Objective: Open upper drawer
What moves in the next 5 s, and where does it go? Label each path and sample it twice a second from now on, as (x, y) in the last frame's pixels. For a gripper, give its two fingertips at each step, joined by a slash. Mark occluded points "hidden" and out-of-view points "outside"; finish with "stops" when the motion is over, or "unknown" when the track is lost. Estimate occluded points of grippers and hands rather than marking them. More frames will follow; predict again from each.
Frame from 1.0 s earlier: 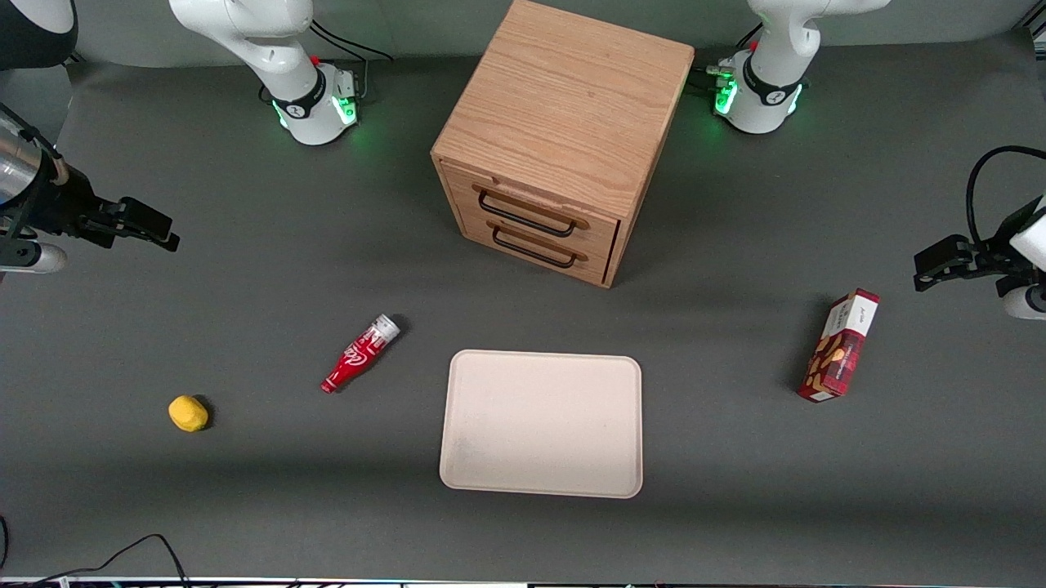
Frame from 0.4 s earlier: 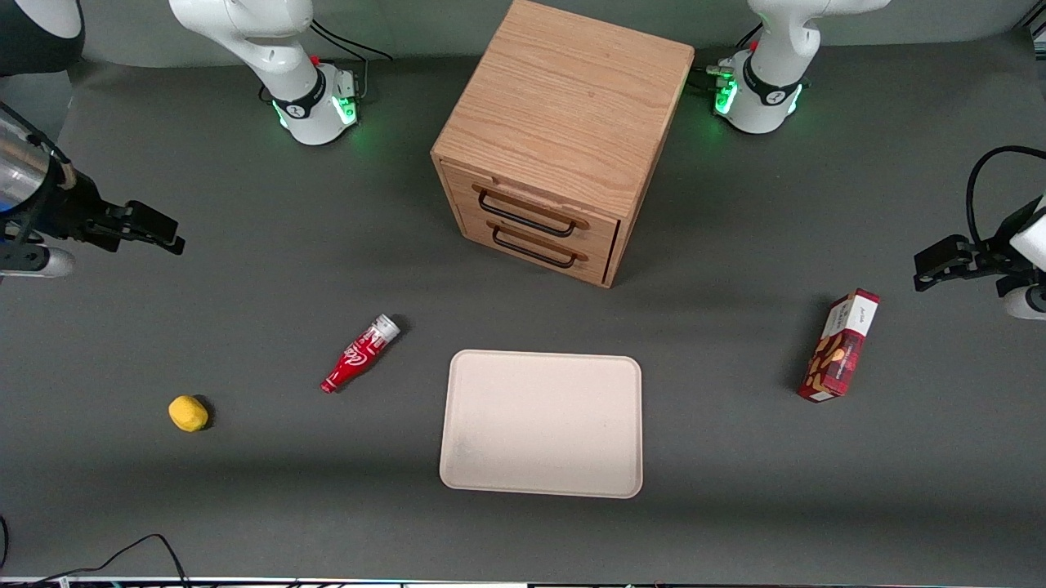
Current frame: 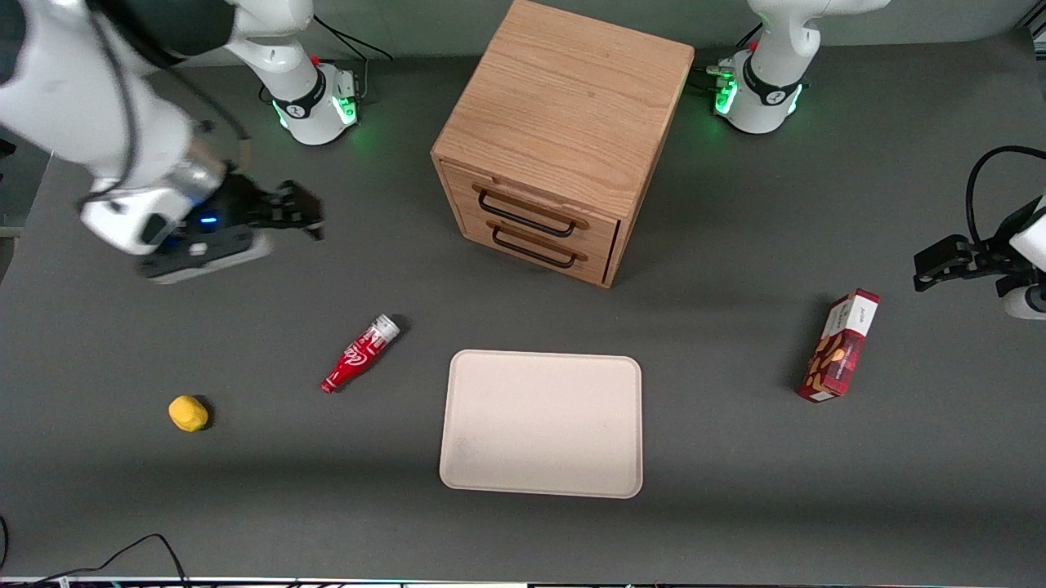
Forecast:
wooden upper drawer with black handle: (557, 152) (557, 152) (557, 152) (557, 152) (557, 152) (552, 165) (535, 199) (519, 234) (503, 266) (501, 271) (500, 274)
gripper: (253, 253)/(314, 235) (398, 243)/(450, 208) (482, 243)/(522, 203) (496, 249)/(531, 209) (496, 260)/(529, 220) (486, 284)/(516, 243) (452, 325)/(483, 283) (429, 363)/(464, 321) (408, 393)/(445, 352) (409, 396)/(447, 356) (418, 397)/(456, 357)

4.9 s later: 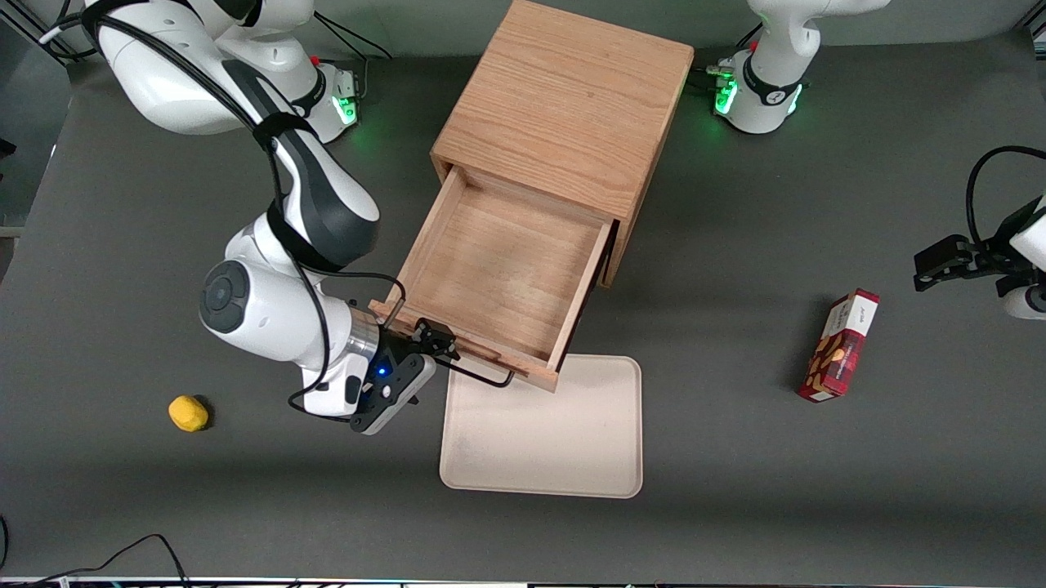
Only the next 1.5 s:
gripper: (416, 396)/(454, 357) (368, 390)/(412, 352) (193, 321)/(252, 298) (116, 252)/(175, 247)

